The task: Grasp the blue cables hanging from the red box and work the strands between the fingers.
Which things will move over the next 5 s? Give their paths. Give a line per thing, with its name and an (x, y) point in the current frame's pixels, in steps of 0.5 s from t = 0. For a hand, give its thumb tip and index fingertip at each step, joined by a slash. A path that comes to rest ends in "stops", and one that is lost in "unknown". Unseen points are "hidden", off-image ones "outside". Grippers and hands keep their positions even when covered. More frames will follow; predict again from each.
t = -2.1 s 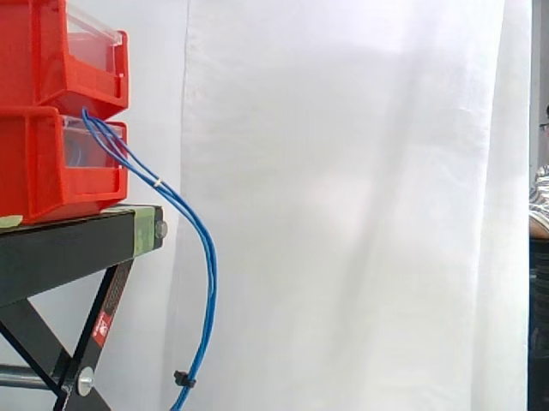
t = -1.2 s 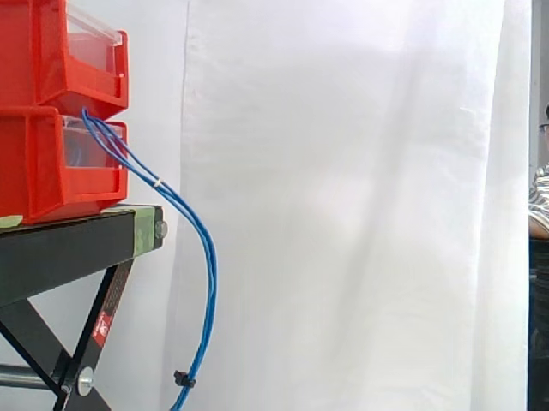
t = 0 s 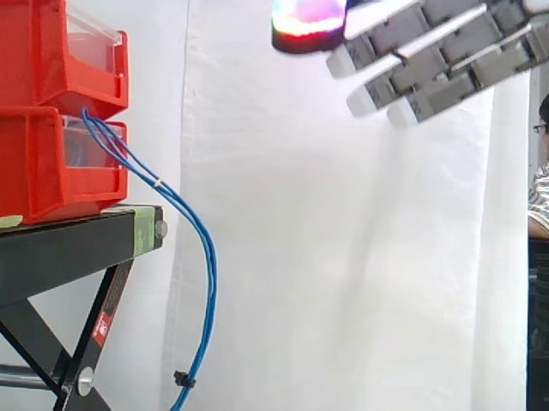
five-fingered robot hand: (399, 0)/(279, 21) (433, 0)/(313, 117) (403, 59)/(292, 169) (372, 118)/(271, 221) (326, 149)/(238, 243) (272, 162)/(198, 247) (233, 177)/(166, 258) (200, 204)/(139, 278) (156, 237)/(103, 306) (128, 263)/(77, 332) (128, 265)/(76, 341)

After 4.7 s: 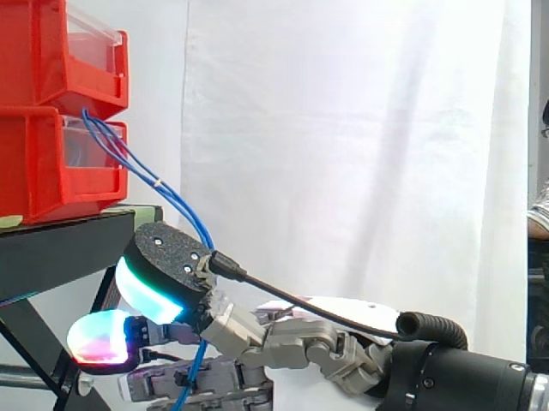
five-fingered robot hand: (123, 272)/(73, 342) (132, 261)/(78, 341) (142, 249)/(83, 341) (156, 230)/(97, 328) (173, 194)/(102, 295) (190, 153)/(104, 257) (194, 137)/(100, 239) (188, 136)/(94, 234) (183, 135)/(87, 229) (179, 144)/(83, 241) (175, 176)/(76, 265)

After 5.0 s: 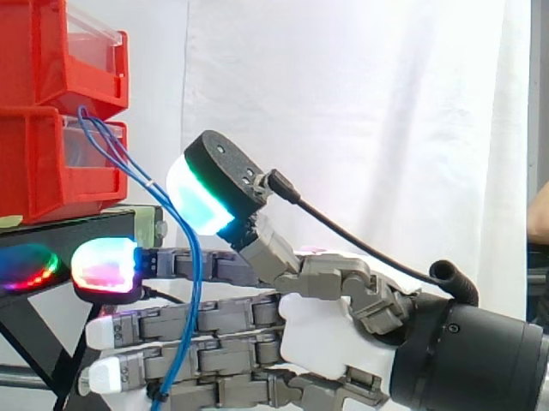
blue cable bundle: (190, 235) (192, 235) (212, 227) (219, 226) (224, 226) (221, 227) (219, 228) (219, 230) (225, 231) (233, 231) (237, 230)
five-fingered robot hand: (175, 176)/(76, 265) (175, 168)/(74, 255) (172, 158)/(70, 258) (171, 157)/(70, 261) (168, 159)/(68, 266) (153, 173)/(63, 283) (142, 180)/(59, 290) (141, 192)/(56, 295) (154, 201)/(64, 309) (176, 205)/(85, 320) (190, 221)/(105, 333)

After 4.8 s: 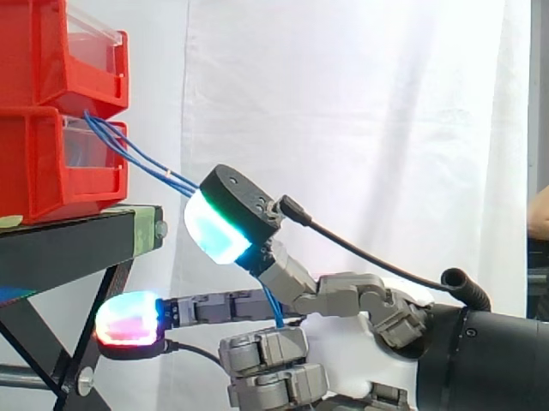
five-fingered robot hand: (192, 208)/(101, 322) (186, 240)/(111, 349) (179, 271)/(122, 376) (174, 292)/(127, 393) (172, 295)/(127, 394) (172, 295)/(129, 396) (172, 295)/(130, 399) (172, 296)/(130, 403) (172, 296)/(131, 408) stops

